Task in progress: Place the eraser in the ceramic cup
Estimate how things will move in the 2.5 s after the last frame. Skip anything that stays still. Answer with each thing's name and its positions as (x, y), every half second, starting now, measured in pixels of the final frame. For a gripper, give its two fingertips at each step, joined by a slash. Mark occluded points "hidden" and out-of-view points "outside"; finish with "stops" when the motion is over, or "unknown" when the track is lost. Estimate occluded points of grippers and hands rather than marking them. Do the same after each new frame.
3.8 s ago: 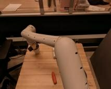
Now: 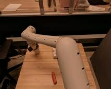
robot's right gripper: (33, 50)/(31, 48) (33, 50)/(31, 48) (33, 50)/(31, 48) (35, 52)/(29, 46) (36, 51)/(30, 44) (36, 50)/(30, 43)

